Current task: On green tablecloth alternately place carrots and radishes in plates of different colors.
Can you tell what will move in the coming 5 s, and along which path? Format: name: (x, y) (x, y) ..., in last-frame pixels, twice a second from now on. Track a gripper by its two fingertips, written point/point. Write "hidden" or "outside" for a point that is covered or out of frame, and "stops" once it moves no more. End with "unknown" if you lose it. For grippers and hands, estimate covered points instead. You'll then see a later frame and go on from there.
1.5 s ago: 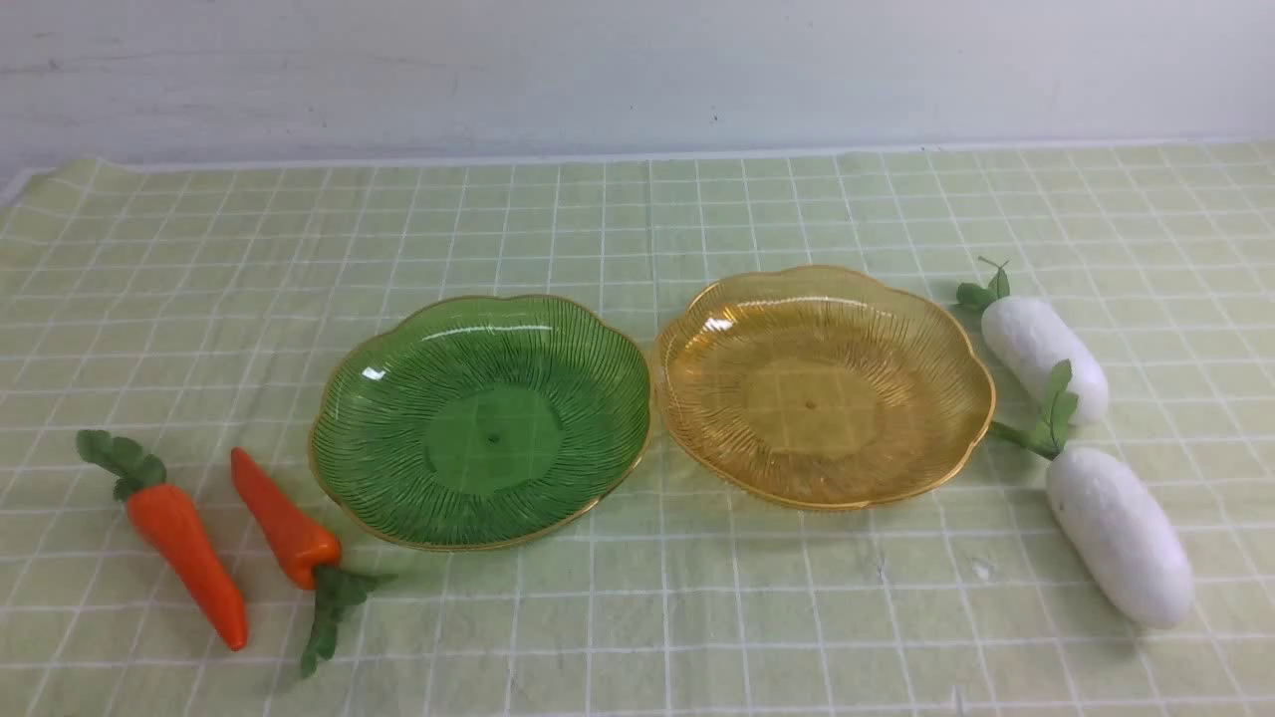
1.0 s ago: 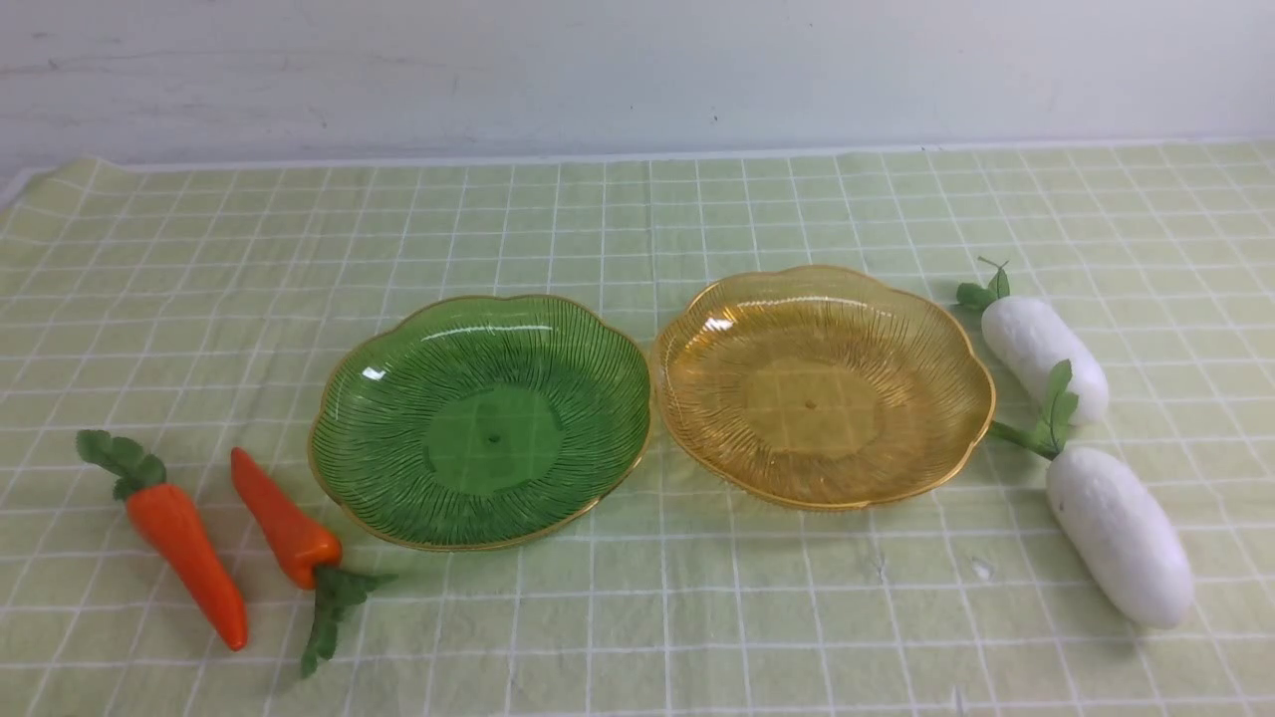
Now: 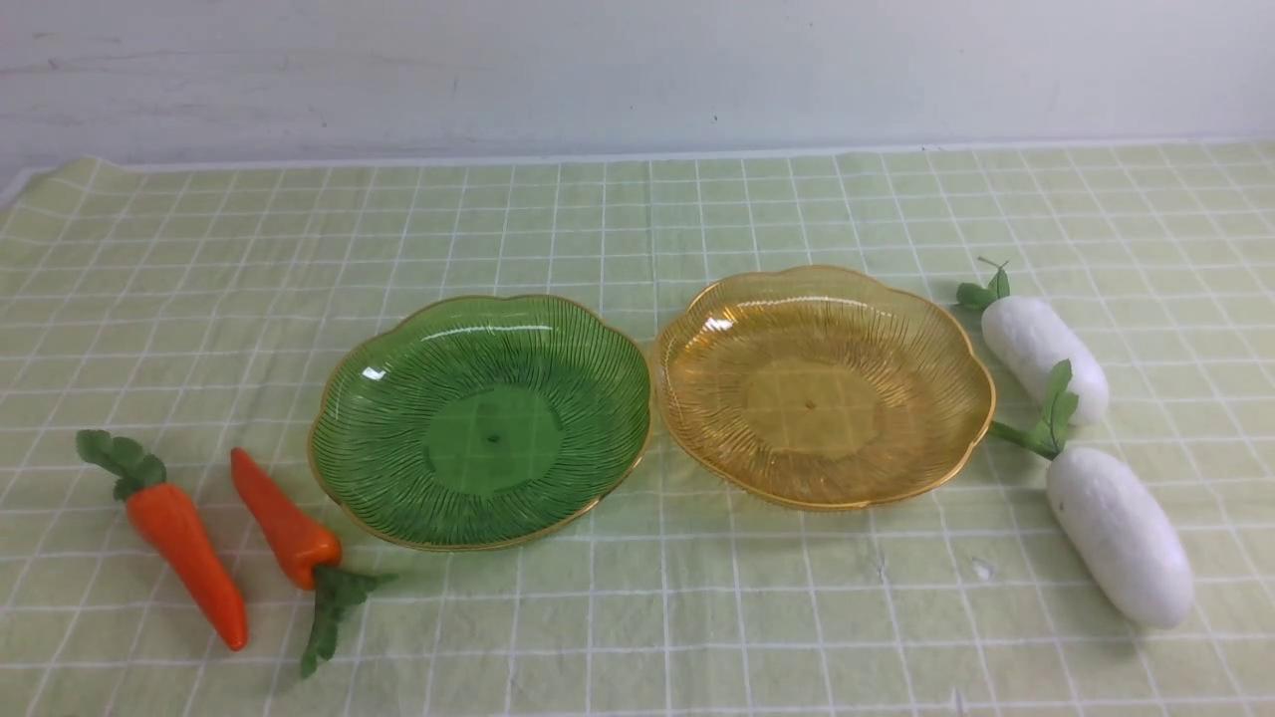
white radish with long leaves: (1110, 522) (1110, 522) (1110, 522) (1110, 522) (1110, 522) (1110, 522) (1118, 531) (1124, 517) (1090, 421) (952, 355) (878, 383)
robot's left gripper: outside outside (151, 687)/(151, 687) (162, 593)/(162, 592) (302, 637)/(303, 637) (314, 652)/(316, 651) (313, 652)/(317, 651) (313, 652)/(317, 651) (313, 652)/(317, 651) (307, 647)/(310, 647) (300, 645)/(303, 644)
robot's right gripper: outside outside outside outside (1206, 565)/(1207, 565) (1125, 497)/(1177, 493) (1083, 550)/(1171, 540) (1123, 590)/(1187, 580) (1028, 452)/(1093, 442) (882, 377)/(939, 359) (865, 395)/(934, 374)

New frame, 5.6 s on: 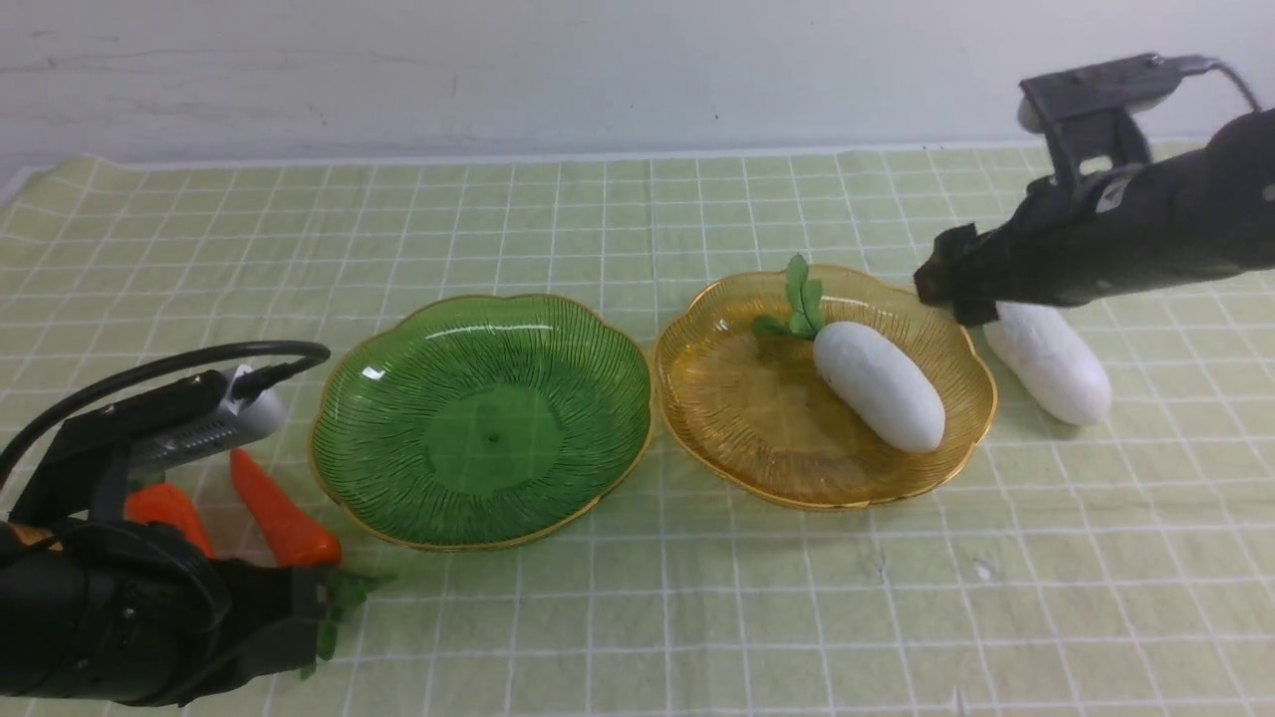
long orange carrot: (175, 546) (175, 546) (175, 546) (175, 546) (175, 546) (175, 546) (175, 546) (175, 546) (175, 546) (175, 546) (259, 522)
white radish with short leaves: (1040, 353) (1040, 353) (1041, 352) (1043, 351) (1005, 361) (921, 385) (837, 408) (809, 416) stops
robot's left gripper: (300, 645)/(303, 645) (300, 645)/(303, 645) (300, 645)/(303, 645) (300, 646)/(303, 645) (300, 653)/(304, 652) (300, 657)/(303, 656) (284, 658)/(319, 651) (161, 517)/(241, 503) (97, 552)/(177, 525) (167, 565)/(235, 542) (72, 521)/(115, 513)
robot's right gripper: (929, 288)/(1013, 262) (1083, 304)/(1175, 298) (1042, 377)/(1124, 373) (1038, 390)/(1119, 386) (1050, 396)/(1118, 393) (921, 362)/(987, 355) (832, 434)/(912, 415) (947, 360)/(990, 342) (1113, 427)/(1117, 425) (1185, 564)/(1189, 562) (1178, 548)/(1181, 547)

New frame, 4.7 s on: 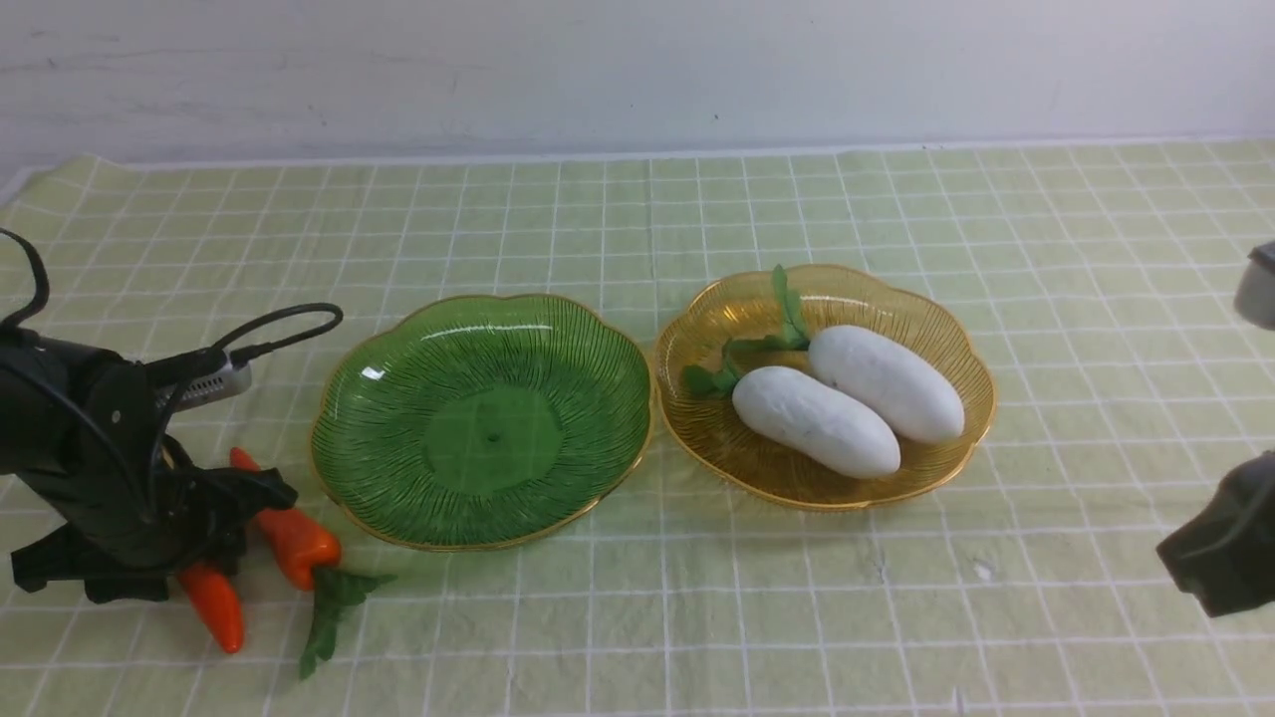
long orange carrot: (175, 552) (301, 508) (426, 464) (552, 420) stops
short orange carrot: (297, 542) (297, 542) (297, 542) (297, 542) (297, 542) (297, 542) (222, 482) (322, 387) (433, 414) (500, 430) (500, 430)
robot's left gripper: (172, 582)/(231, 563) (92, 464)/(135, 456) (468, 401)/(515, 394) (299, 342)/(386, 333) (213, 477)/(285, 457) (236, 516)/(299, 500) (199, 462)/(231, 462) (377, 293)/(407, 291) (444, 347)/(511, 352) (463, 364)/(472, 365) (463, 371)/(463, 371)
robot's right gripper: (1184, 560)/(1187, 558) (1163, 544)/(1167, 542) (1152, 540)/(1155, 539) (1152, 537)/(1155, 535) (1155, 545)/(1158, 544) (1149, 547)/(1152, 546) (1147, 548)/(1150, 546) (1142, 535)/(1145, 534) outside outside outside

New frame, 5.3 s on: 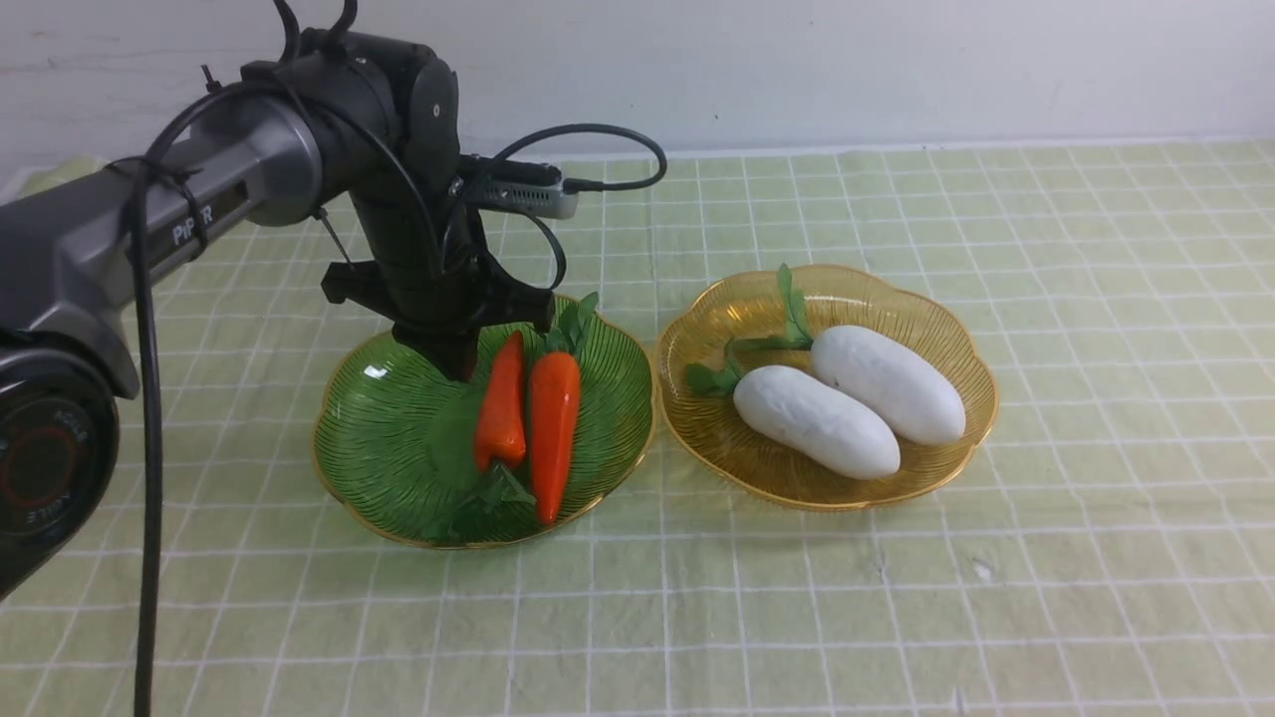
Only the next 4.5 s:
robot's left gripper: (462, 371)/(462, 371) (452, 365)/(452, 365) (386, 222)/(386, 222) (266, 216)/(266, 216) (233, 498)/(233, 498) (249, 621)/(249, 621) (150, 682)/(150, 682) outside outside outside

